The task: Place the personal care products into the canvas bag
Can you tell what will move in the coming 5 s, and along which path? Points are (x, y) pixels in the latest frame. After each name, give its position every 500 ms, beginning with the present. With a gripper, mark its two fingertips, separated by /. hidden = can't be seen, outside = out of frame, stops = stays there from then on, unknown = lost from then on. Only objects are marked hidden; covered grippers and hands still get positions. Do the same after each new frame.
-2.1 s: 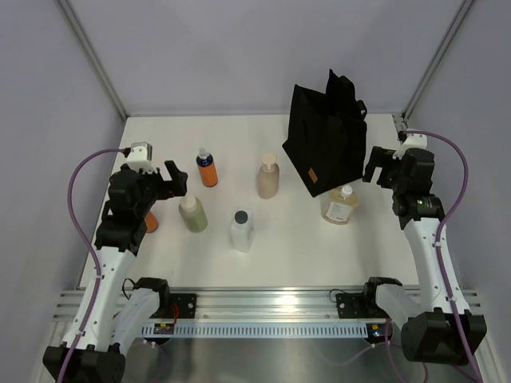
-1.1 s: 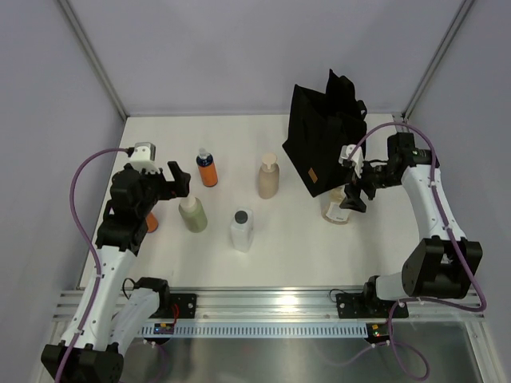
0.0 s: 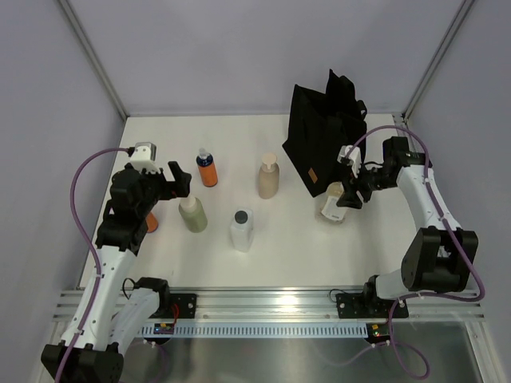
amber bottle with white label: (335, 203) (333, 133) (344, 82) hidden hidden hidden hidden hidden hidden hidden hidden
black canvas bag: (326, 137) (326, 137) (326, 137) (330, 139) (337, 143) (343, 149) (348, 154) (349, 152) (344, 155) (346, 153) (346, 150)
robot's left gripper: (161, 175)/(189, 174) (162, 175)/(190, 175) (163, 176)/(191, 176) (163, 176)/(191, 176) (163, 176)/(191, 176) (163, 176)/(191, 176) (163, 177)/(191, 177) (166, 177)/(194, 178) (186, 172)/(210, 180) (230, 168)/(252, 178) (248, 164)/(274, 171)
robot's right gripper: (337, 204)/(341, 192) (336, 126)/(348, 113) (346, 76)/(362, 67) (349, 97)/(365, 89) (354, 116)/(368, 105) (351, 126)/(363, 116) (347, 137)/(360, 129) (337, 133)/(355, 119) (309, 134)/(327, 124) (330, 128)/(350, 115) (344, 129)/(366, 115)

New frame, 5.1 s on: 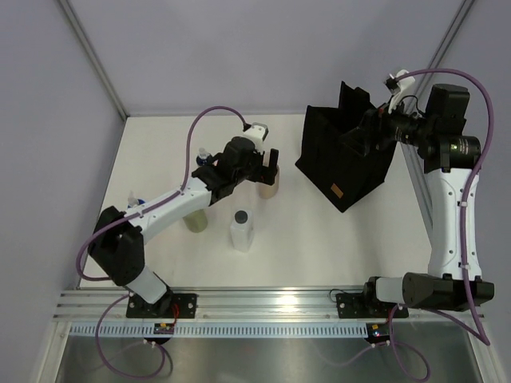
beige pump bottle: (268, 177) (268, 177) (268, 178) (278, 160) (313, 106) (338, 100) (332, 124) hidden (338, 142) (345, 138) hidden
robot's left gripper: (251, 162)/(276, 170) (258, 165)/(280, 174) (262, 168)/(277, 174) (267, 158)/(282, 166) (299, 84)/(315, 91) (326, 90)/(341, 93) (324, 113)/(339, 121) (323, 126)/(335, 139) (328, 134)/(339, 147) (339, 130)/(352, 140) (333, 148)/(346, 160)
robot's right gripper: (340, 138)/(360, 123) (333, 153)/(350, 137) (333, 153)/(349, 135) (338, 148)/(358, 132) (357, 127)/(385, 117) (376, 123)/(405, 121) (372, 129)/(398, 128) (368, 132)/(393, 130) (366, 135)/(390, 134) stops

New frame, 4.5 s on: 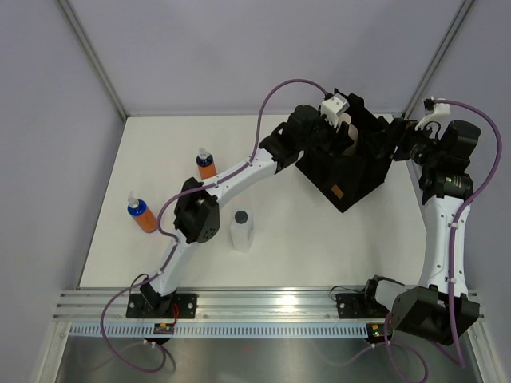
amber bottle with white label: hidden hidden (341, 158) hidden hidden hidden (321, 171) hidden hidden (321, 171) (321, 171)
beige pump bottle: (346, 137) hidden (335, 171) hidden hidden hidden hidden hidden hidden hidden hidden
black canvas bag: (345, 152) (344, 153) (343, 153) (343, 153) (344, 153) (344, 154) (331, 163) (321, 171) stops
robot's left gripper: (340, 130)/(353, 141) (332, 147)/(347, 161) (333, 125)/(354, 142) (261, 94)/(291, 111) (210, 172)/(237, 189) (199, 174)/(227, 189) (194, 172)/(223, 186) (192, 172)/(222, 186) (174, 169)/(207, 179) (154, 171)/(188, 176) (148, 170)/(184, 174)
robot's right gripper: (365, 137)/(389, 136) (365, 139)/(389, 137) (361, 145)/(383, 140) (322, 173)/(337, 149) (321, 184)/(335, 161) (321, 178)/(321, 178) (305, 156)/(309, 151) (297, 151)/(315, 124) (277, 220)/(262, 191) (252, 229)/(231, 208) (249, 231)/(237, 220)

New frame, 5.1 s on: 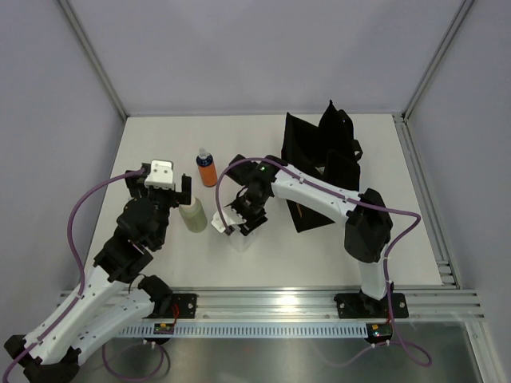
white bottle with dark cap: (242, 231) (260, 163) (305, 118) (336, 127) (339, 139) (337, 149) hidden (345, 156) stops
robot's left gripper: (148, 170)/(184, 174) (149, 170)/(184, 174) (153, 171)/(188, 176) (155, 171)/(189, 176) (157, 171)/(191, 176) (158, 170)/(192, 177) (160, 171)/(194, 177) (168, 171)/(201, 180) (183, 167)/(214, 170) (194, 166)/(219, 157) (193, 166)/(218, 159)
robot's right gripper: (249, 231)/(238, 220) (253, 185)/(251, 169) (320, 115)/(332, 101) (344, 132)/(357, 120) (348, 143)/(361, 131) (340, 153)/(351, 143) (337, 162)/(348, 152) (329, 149)/(346, 134) (336, 133)/(358, 114) (333, 175)/(352, 158) (337, 180)/(353, 163)

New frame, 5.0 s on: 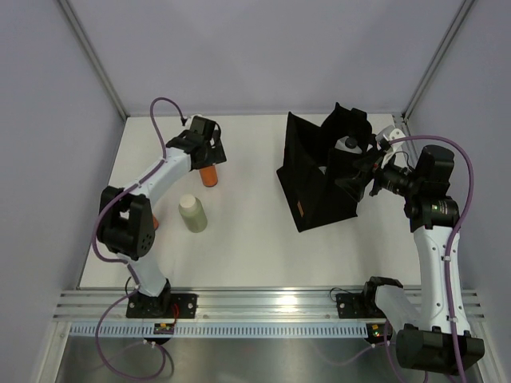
orange bottle with dark blue top: (207, 169) (207, 167) (213, 160) (269, 121) (302, 136) (328, 157) (332, 166) hidden hidden hidden hidden
robot's left gripper: (193, 166)/(218, 159) (198, 166)/(213, 162) (204, 156)/(220, 157) (264, 107)/(280, 117) (312, 120)/(326, 130) (321, 150)/(331, 163) (328, 166)/(335, 180) (328, 167)/(337, 183) (318, 135)/(336, 158) (215, 133)/(247, 153) (175, 166)/(206, 181)
robot's right gripper: (336, 180)/(353, 163) (337, 180)/(353, 163) (338, 180)/(355, 163) (350, 172)/(370, 158) (359, 167)/(382, 155) (360, 167)/(383, 155) (361, 166)/(384, 155) (361, 166)/(384, 155) (358, 168)/(380, 155) (311, 201)/(315, 170) (226, 221)/(229, 195)

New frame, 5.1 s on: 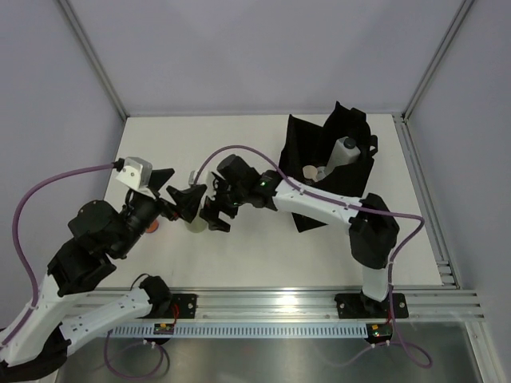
pale green bottle: (192, 214) (192, 214) (192, 211) (198, 207) (206, 201) (258, 153) (335, 119) (322, 139) (317, 143) (315, 155) (309, 164)
robot's left gripper: (175, 170)/(206, 184) (167, 177)/(197, 190) (168, 177)/(198, 190) (165, 180)/(195, 192) (164, 181)/(194, 193) (167, 181)/(197, 193) (184, 182)/(213, 195) (191, 188)/(219, 202) (192, 190)/(220, 204) (197, 195)/(224, 207) (198, 198)/(227, 205)
robot's right gripper: (210, 228)/(216, 202) (188, 225)/(202, 202) (182, 220)/(197, 199) (181, 216)/(194, 200) (201, 214)/(208, 197) (255, 143)/(266, 122) (329, 124)/(350, 109) (317, 139)/(335, 129) (307, 134)/(324, 123) (304, 150)/(320, 138) (311, 129)/(332, 112)

